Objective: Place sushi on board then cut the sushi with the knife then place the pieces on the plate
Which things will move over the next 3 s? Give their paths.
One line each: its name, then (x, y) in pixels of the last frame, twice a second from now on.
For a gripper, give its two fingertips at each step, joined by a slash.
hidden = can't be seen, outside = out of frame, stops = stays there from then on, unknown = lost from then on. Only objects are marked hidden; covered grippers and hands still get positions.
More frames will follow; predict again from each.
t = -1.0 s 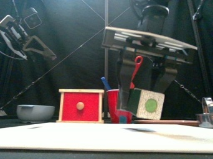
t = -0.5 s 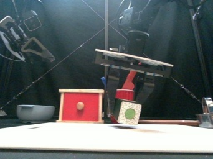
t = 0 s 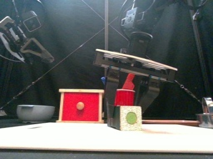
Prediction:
robot's left gripper: (49, 54)/(49, 54) (49, 55)/(49, 54) (49, 55)/(49, 55) (49, 55)/(49, 55) (47, 58)/(47, 58) (47, 61)/(47, 61) (47, 65)/(47, 65)
robot's right gripper: (107, 109)/(136, 116) (107, 108)/(137, 115) (109, 93)/(140, 102) (107, 11)/(132, 36) (116, 15)/(126, 27) (116, 40)/(116, 42) (129, 68)/(125, 66)

